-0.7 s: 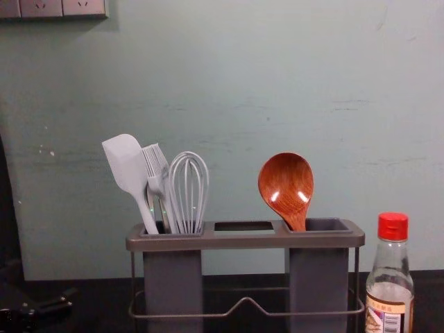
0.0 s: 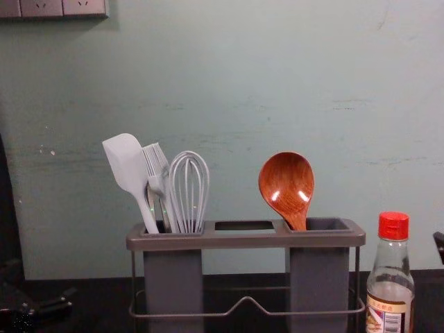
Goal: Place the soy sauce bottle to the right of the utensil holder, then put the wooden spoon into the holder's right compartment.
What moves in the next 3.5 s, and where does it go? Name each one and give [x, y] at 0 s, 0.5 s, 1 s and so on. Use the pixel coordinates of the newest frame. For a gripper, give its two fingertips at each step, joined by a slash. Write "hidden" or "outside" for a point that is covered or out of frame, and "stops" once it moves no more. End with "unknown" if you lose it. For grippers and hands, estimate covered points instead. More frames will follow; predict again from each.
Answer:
right gripper: [434, 235]/[438, 232] [428, 241]/[432, 238] [422, 246]/[426, 243] [417, 250]/[421, 247] stops

